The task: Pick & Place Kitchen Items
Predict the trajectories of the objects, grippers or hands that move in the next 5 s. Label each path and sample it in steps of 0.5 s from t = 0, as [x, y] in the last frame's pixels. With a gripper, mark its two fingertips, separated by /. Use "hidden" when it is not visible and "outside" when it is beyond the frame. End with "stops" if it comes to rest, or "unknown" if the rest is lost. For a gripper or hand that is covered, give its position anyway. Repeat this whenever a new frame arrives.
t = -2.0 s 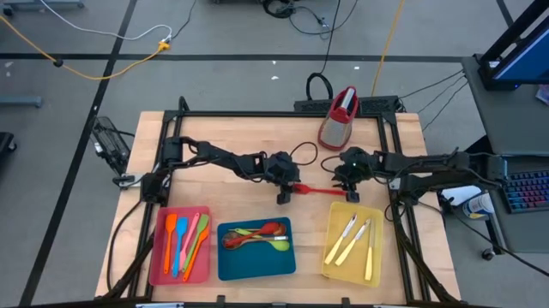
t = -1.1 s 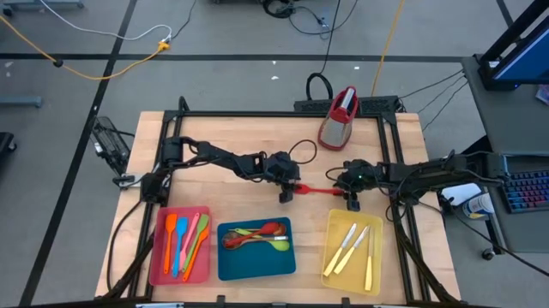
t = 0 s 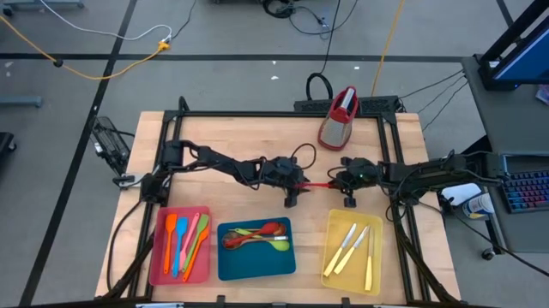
red silicone spatula: [312, 185] [312, 185] [310, 186] [308, 184] [307, 182] [308, 179] [290, 178] [260, 181] [207, 211] [182, 229] [180, 232]
robot's left gripper: [310, 182]/[310, 191] [307, 176]/[307, 184] [299, 176]/[299, 183] [296, 180]/[295, 186] [298, 182]/[297, 187] [298, 182]/[298, 183] [286, 170]/[286, 171] [247, 189]/[248, 190] [196, 218]/[197, 218] [170, 243]/[171, 243] [169, 253]/[169, 253]
robot's right gripper: [329, 186]/[329, 183] [328, 186]/[328, 184] [328, 186]/[328, 184] [327, 182]/[326, 180] [326, 181]/[326, 179] [324, 178]/[324, 175] [316, 167]/[317, 161] stops

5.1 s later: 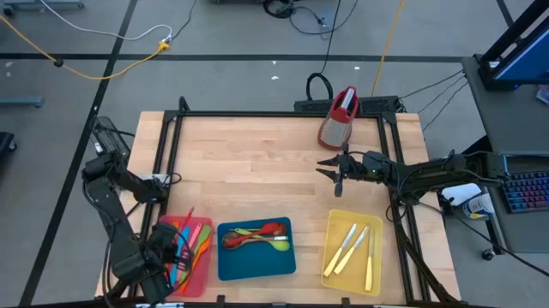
red silicone spatula: [181, 232] [189, 242] [192, 246] [197, 252] stops
robot's left gripper: [169, 247]/[170, 247] [176, 252]/[177, 252] [172, 257]/[173, 258] [190, 242]/[194, 246] [205, 206]/[211, 210] [206, 167]/[206, 167] [217, 180]/[217, 180] [224, 173]/[224, 174] [219, 169]/[219, 170] [218, 162]/[218, 163] [217, 157]/[217, 159]
robot's right gripper: [316, 167]/[317, 162] [316, 167]/[317, 162] [316, 167]/[317, 162] [316, 167]/[317, 162] [316, 163]/[317, 157] [324, 153]/[324, 153] [342, 154]/[342, 154] [350, 158]/[350, 158] [353, 163]/[353, 163] [350, 169]/[350, 169] [348, 169]/[348, 169]

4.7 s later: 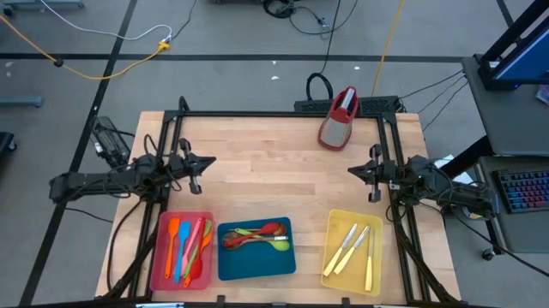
robot's left gripper: [216, 159]/[216, 159] [217, 157]/[217, 159] [217, 157]/[217, 159] [217, 157]/[217, 159] [217, 157]/[217, 159] [208, 140]/[210, 142] [214, 151]/[215, 152] [216, 156]/[216, 158] [214, 168]/[214, 170] stops

